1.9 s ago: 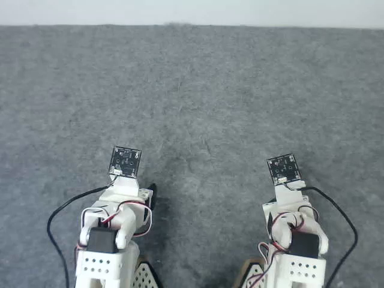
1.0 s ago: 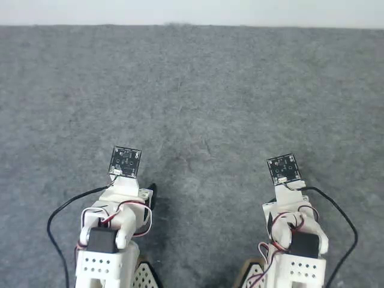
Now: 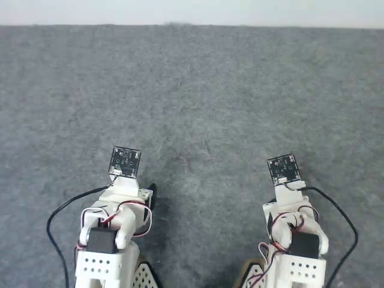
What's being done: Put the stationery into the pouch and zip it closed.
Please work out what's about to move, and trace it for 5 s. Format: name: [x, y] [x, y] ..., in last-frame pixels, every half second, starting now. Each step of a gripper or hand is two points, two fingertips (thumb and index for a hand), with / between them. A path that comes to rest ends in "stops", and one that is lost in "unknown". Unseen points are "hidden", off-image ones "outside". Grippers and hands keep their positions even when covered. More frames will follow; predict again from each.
light blue pen: hidden hidden hidden hidden [199, 197] [192, 212] [202, 177] stops
green and black highlighter: hidden hidden hidden hidden [200, 171] [190, 195] [207, 172] stops
pink eraser: hidden hidden hidden hidden [213, 215] [202, 215] [217, 175] stops
white marker: hidden hidden hidden hidden [189, 168] [181, 197] [230, 173] [259, 184] stops
green and white glue stick: hidden hidden hidden hidden [200, 179] [191, 198] [243, 198] [260, 211] stops
human hand: outside outside outside outside [223, 200]/[191, 172] [205, 213]/[183, 194] [206, 190]/[197, 164] [168, 133]/[193, 128] outside outside outside

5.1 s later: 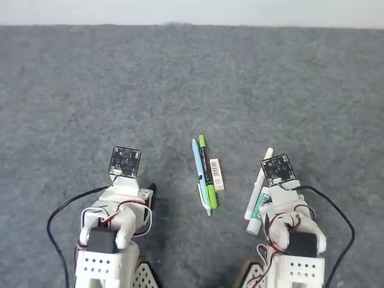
white marker: [259, 184] [259, 184] [259, 184] [259, 184] [259, 184] [259, 184] [256, 182] [252, 180] [248, 178] stops
green and white glue stick: [260, 211] [260, 211] [260, 211] [260, 211] [260, 211] [260, 211] [256, 209] [250, 207] [245, 205] stops
mesh zipper pouch with blue trim: hidden hidden [39, 174] [152, 136] [201, 140] [204, 145] stops
left gripper: [140, 182]/[154, 184] [140, 182]/[154, 184] [140, 182]/[154, 184] [140, 182]/[154, 184] [140, 182]/[154, 184] [140, 182]/[154, 184] [134, 183]/[145, 185] [126, 184]/[133, 185] [118, 185]/[122, 185] stops
right gripper: [272, 192]/[277, 191] [272, 192]/[277, 191] [272, 192]/[277, 191] [272, 192]/[277, 191] [272, 192]/[277, 191] [272, 192]/[277, 191] [268, 190]/[275, 188] [262, 189]/[273, 185] [257, 187]/[270, 182] [262, 181]/[280, 175] [236, 193]/[258, 187]
human hand: outside outside outside [188, 154]/[160, 127] [180, 159]/[162, 144] outside outside outside outside outside outside

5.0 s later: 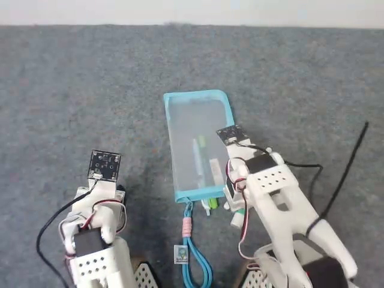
white marker: [248, 178] [244, 175] [248, 178] [248, 178] [248, 178] [258, 170] [270, 156] [278, 140] hidden hidden hidden
green and white glue stick: [245, 205] [245, 205] [289, 159] hidden hidden hidden hidden hidden [289, 148] stops
mesh zipper pouch with blue trim: [204, 145] [204, 145] [203, 142] [203, 142] [203, 142] [203, 142] [202, 142] [202, 142] [199, 137] [192, 126] [185, 115]
right gripper: [236, 193]/[258, 187] [237, 197]/[251, 194] [284, 150]/[296, 152] [267, 152]/[284, 152] [250, 154]/[272, 151] [261, 146]/[275, 146] [271, 131]/[280, 132] [267, 114]/[281, 113] [247, 114]/[266, 111] [231, 124]/[248, 120] [215, 135]/[229, 130]

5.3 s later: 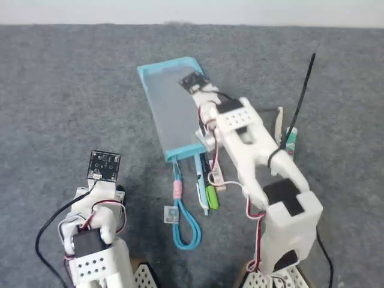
light blue pen: [200, 177] [200, 177] [200, 177] [201, 177] [204, 178] [222, 171] [244, 162] [266, 152] stops
green and black highlighter: [208, 172] [208, 172] [208, 172] [208, 172] [209, 172] [228, 164] [251, 153] [275, 143] stops
pink eraser: [217, 175] hidden hidden hidden hidden hidden hidden hidden [284, 157] stops
white marker: [277, 142] [277, 142] [277, 142] [277, 142] [277, 142] hidden hidden hidden [296, 140] stops
green and white glue stick: [289, 148] [289, 148] [289, 148] [289, 148] [289, 148] hidden hidden hidden [312, 151] stops
right gripper: [205, 142]/[218, 136] [198, 154]/[216, 145] [190, 167]/[213, 155] [191, 172]/[217, 159] [196, 170]/[215, 160] [216, 161]/[234, 154] [240, 151]/[258, 147] [264, 141]/[282, 140] [190, 150]/[210, 140] [170, 181]/[188, 168] [174, 184]/[183, 179]

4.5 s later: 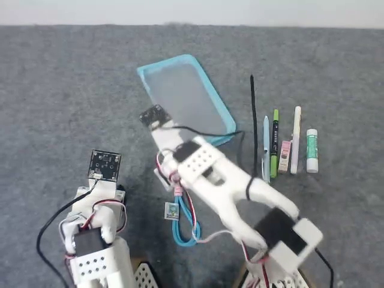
mesh zipper pouch with blue trim: [186, 106] [186, 106] [187, 103] [188, 108] [188, 116] [187, 116] [187, 111] [206, 117] [205, 121] [203, 124] [202, 124]
left gripper: [116, 185]/[121, 185] [116, 185]/[121, 185] [113, 173]/[118, 174] [114, 161]/[130, 163] [127, 151]/[161, 158] [141, 146]/[179, 155] [124, 137]/[163, 142] [119, 139]/[158, 143] [127, 148]/[171, 154] [128, 152]/[173, 159] [127, 152]/[170, 159]
right gripper: [170, 181]/[188, 168] [174, 184]/[183, 179] [191, 167]/[198, 162] [195, 159]/[201, 155] [188, 163]/[193, 159] [187, 163]/[193, 158] [189, 163]/[194, 158] [203, 161]/[209, 157] [199, 160]/[204, 156] [194, 165]/[200, 160] [194, 164]/[200, 159]

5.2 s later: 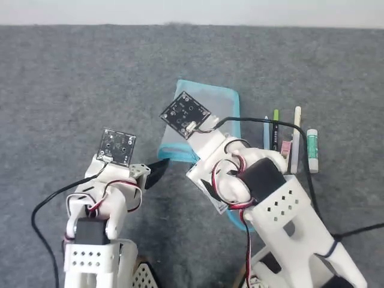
green and white glue stick: [312, 151] [312, 151] [312, 151] [312, 151] [312, 151] [312, 151] hidden hidden [313, 150] [317, 150] [317, 144]
mesh zipper pouch with blue trim: [202, 123] [202, 128] [198, 131] [190, 131] [162, 124] [159, 124] [157, 125] stops
left gripper: [127, 152]/[170, 158] [127, 153]/[169, 159] [132, 153]/[164, 158] [141, 152]/[148, 154] [123, 151]/[128, 152] [122, 151]/[127, 151] [120, 152]/[125, 153] stops
right gripper: [194, 161]/[200, 157] [188, 172]/[193, 168] [186, 175]/[192, 171] [192, 174]/[198, 170] [209, 156]/[215, 152] [222, 144]/[229, 141] [267, 140]/[282, 138] [293, 146]/[315, 149] [306, 146]/[326, 150] [309, 149]/[324, 152] [309, 143]/[323, 146]

